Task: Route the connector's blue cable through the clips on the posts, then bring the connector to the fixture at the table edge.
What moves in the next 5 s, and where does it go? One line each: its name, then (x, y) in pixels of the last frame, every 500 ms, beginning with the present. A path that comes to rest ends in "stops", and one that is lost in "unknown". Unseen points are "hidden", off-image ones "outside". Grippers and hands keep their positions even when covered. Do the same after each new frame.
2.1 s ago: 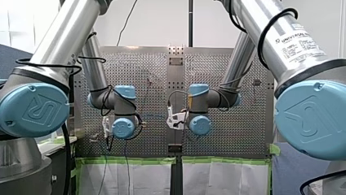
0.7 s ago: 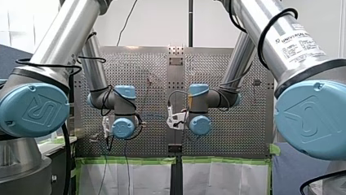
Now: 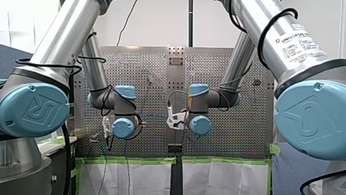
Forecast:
blue cable with connector: (130, 131) (130, 131) (130, 132) (131, 133) (135, 135) (133, 129) (131, 122) (129, 115) (125, 108) (121, 105) (116, 103)
robot's left gripper: (136, 119) (136, 119) (136, 119) (139, 122) (145, 134) (148, 124) (140, 114) (134, 102) (135, 87) (130, 86) (125, 84)
robot's right gripper: (185, 115) (186, 115) (185, 114) (185, 114) (185, 114) (184, 118) (183, 106) (184, 86) (184, 82) (186, 78) (184, 81)

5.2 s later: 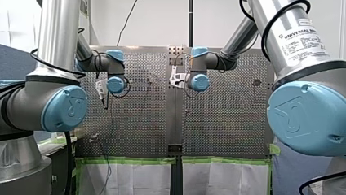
blue cable with connector: (115, 102) (117, 102) (121, 103) (120, 103) (123, 103) (125, 104) (125, 104) (126, 104) stops
robot's left gripper: (123, 83) (128, 82) (129, 84) (131, 83) (133, 82) (135, 82) (136, 82) stops
robot's right gripper: (185, 80) (187, 81) (189, 82) (190, 82) (192, 82) (192, 82) (194, 82) (196, 83) (198, 82) (201, 81) (202, 81)

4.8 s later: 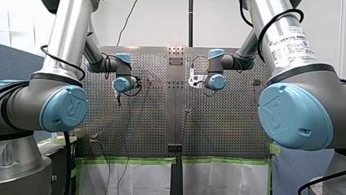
blue cable with connector: (129, 105) (129, 104) (129, 104) (135, 107) (137, 108) stops
robot's left gripper: (139, 82) (136, 83) (136, 84) (139, 88) (141, 87) (140, 88) (140, 83) (140, 83) (143, 79) (147, 78) (152, 76)

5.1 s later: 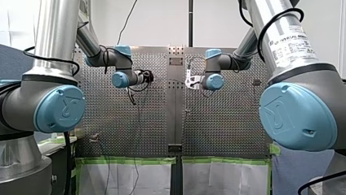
robot's left gripper: (152, 76) (154, 76) (153, 79) (151, 82) (146, 76) (145, 78) (146, 80) (146, 82) (146, 82) (147, 82) (150, 81)

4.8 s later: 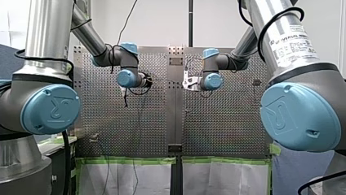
robot's left gripper: (150, 81) (150, 78) (154, 80) (156, 81) (156, 83) (157, 82) (157, 80) (159, 84) (159, 83) (159, 82) (162, 83)

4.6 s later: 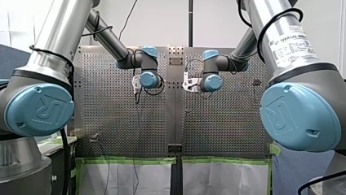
robot's left gripper: (159, 82) (162, 83) (166, 90) (168, 97) (168, 100) (168, 104) (168, 110) (168, 111) (168, 112) (170, 111) (173, 116)
robot's right gripper: (195, 87) (196, 90) (200, 96) (201, 101) (201, 111) (203, 114) (204, 119) (207, 121) (209, 120) stops

